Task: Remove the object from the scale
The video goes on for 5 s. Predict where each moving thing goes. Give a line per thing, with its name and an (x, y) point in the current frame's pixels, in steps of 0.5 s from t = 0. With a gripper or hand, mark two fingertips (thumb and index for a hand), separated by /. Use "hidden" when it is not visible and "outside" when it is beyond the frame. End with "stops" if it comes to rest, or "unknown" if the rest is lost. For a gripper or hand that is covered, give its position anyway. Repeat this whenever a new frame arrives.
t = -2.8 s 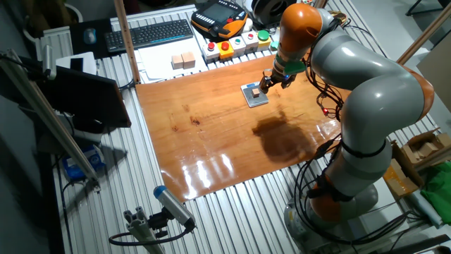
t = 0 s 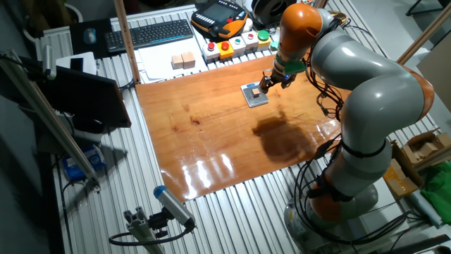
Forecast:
robot gripper: (265, 92)/(284, 87) (268, 93)/(280, 89) (271, 93)/(275, 91) (269, 93)/(271, 92) (266, 94)/(268, 93) (262, 96)/(264, 95) (261, 94)/(263, 94) stops

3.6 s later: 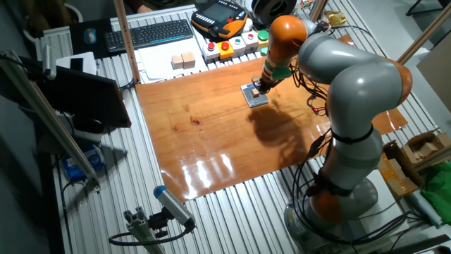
robot gripper: (261, 94)/(263, 93) (260, 94)/(262, 93) (259, 94)/(261, 93) (258, 94)/(261, 93) (258, 93)/(260, 92) (257, 93)/(263, 91) (254, 93)/(267, 90) (251, 94)/(266, 90) stops

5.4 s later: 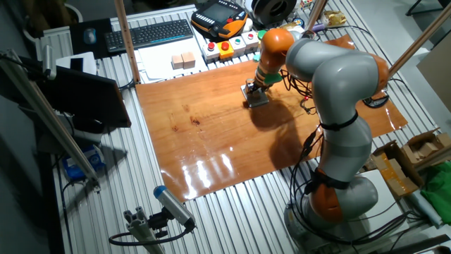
small wooden block: (256, 92) (256, 92) (256, 92) (256, 92) (262, 90) (267, 90) (271, 90) (274, 90) stops
robot gripper: (250, 94)/(264, 90) (252, 93)/(261, 91) (252, 93)/(259, 92) (252, 93)/(259, 91) (258, 91)/(266, 89) (264, 90)/(270, 89) (268, 90)/(274, 89) (271, 91)/(278, 90) (271, 92)/(278, 90) (271, 92)/(278, 90) (270, 91)/(281, 88)

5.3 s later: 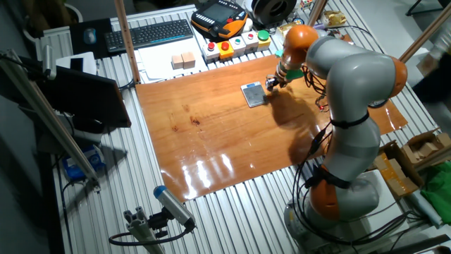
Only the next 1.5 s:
robot gripper: (269, 90)/(283, 87) (267, 88)/(276, 86) (265, 88)/(269, 87) (265, 90)/(268, 89)
human hand: outside outside (170, 6)/(180, 5) (165, 18)/(174, 17)

